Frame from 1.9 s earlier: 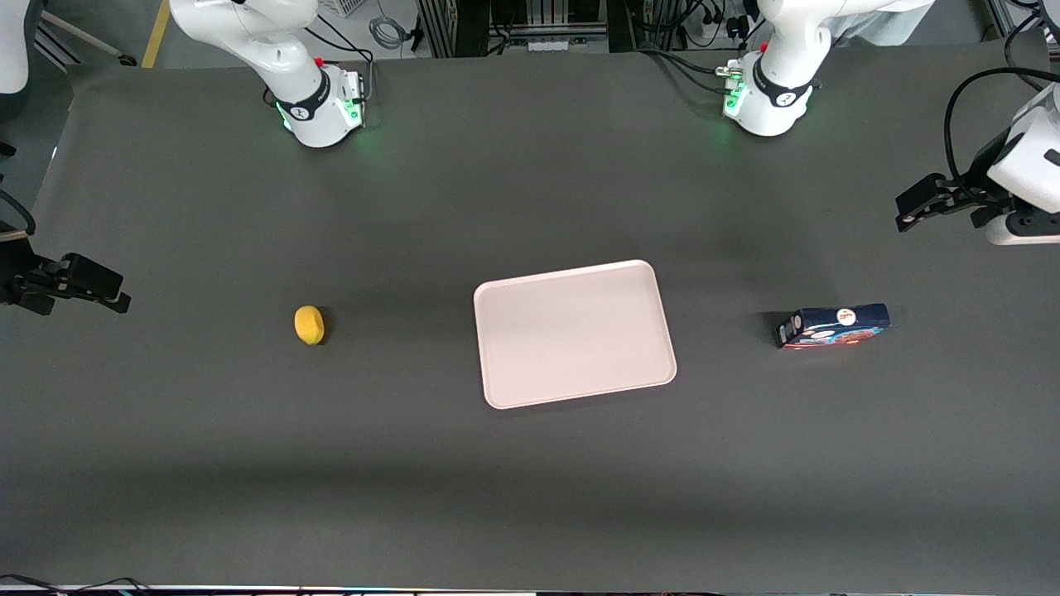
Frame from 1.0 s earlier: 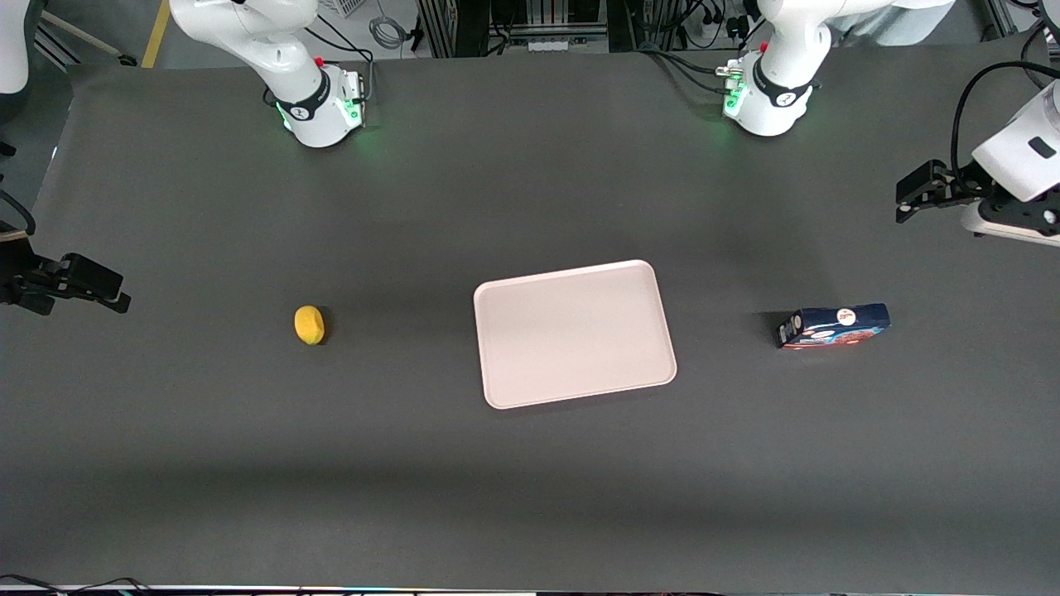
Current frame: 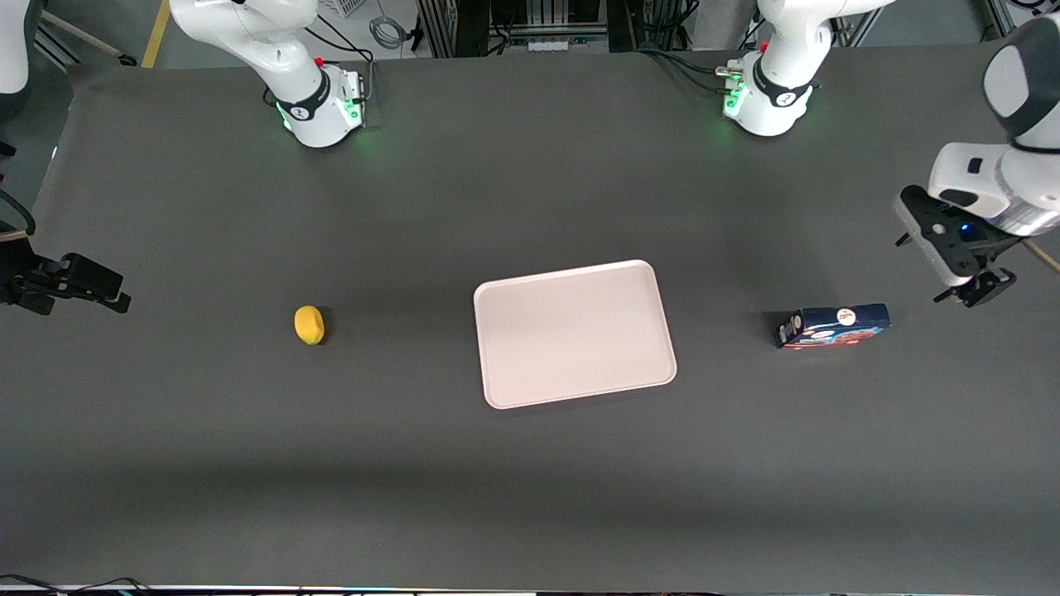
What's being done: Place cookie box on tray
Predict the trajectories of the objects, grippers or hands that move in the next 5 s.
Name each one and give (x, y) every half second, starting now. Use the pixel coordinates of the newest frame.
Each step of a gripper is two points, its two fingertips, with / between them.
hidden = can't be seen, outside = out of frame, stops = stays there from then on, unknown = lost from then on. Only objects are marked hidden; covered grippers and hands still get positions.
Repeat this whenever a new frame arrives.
dark blue cookie box: (833, 326) (833, 326) (833, 326) (833, 326) (833, 326) (833, 326) (833, 327) (834, 329) (837, 322) (816, 309) (782, 300)
right gripper: (941, 298)/(908, 248) (904, 324)/(874, 285) (876, 337)/(857, 301) (859, 346)/(846, 313) (855, 348)/(843, 315) (851, 347)/(842, 317) (850, 344)/(843, 319) (851, 341)/(844, 318) (859, 329)/(847, 309) (840, 305)/(824, 291) (800, 293)/(777, 284)

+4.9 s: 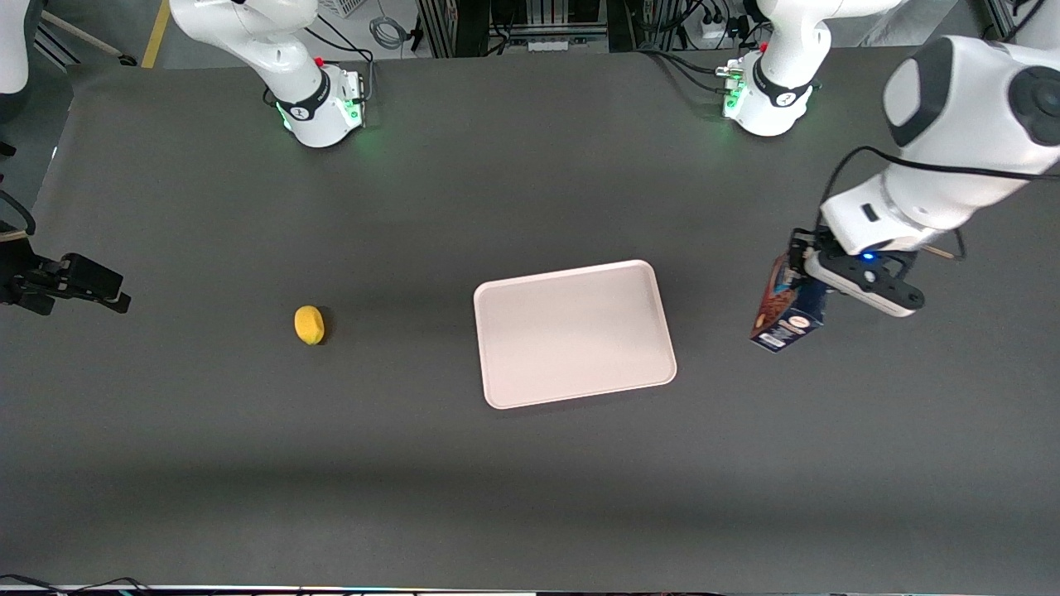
dark blue cookie box: (795, 301) (728, 296) (673, 300) (646, 313) stops
right gripper: (815, 293)/(792, 283) (741, 294)/(716, 287) (684, 302)/(657, 300) (660, 314)/(632, 317) (656, 315)/(627, 318) (658, 317)/(621, 318) (661, 324)/(623, 320) (708, 324)/(689, 310) (829, 293)/(823, 272) (897, 258)/(894, 234) (907, 236)/(905, 210)

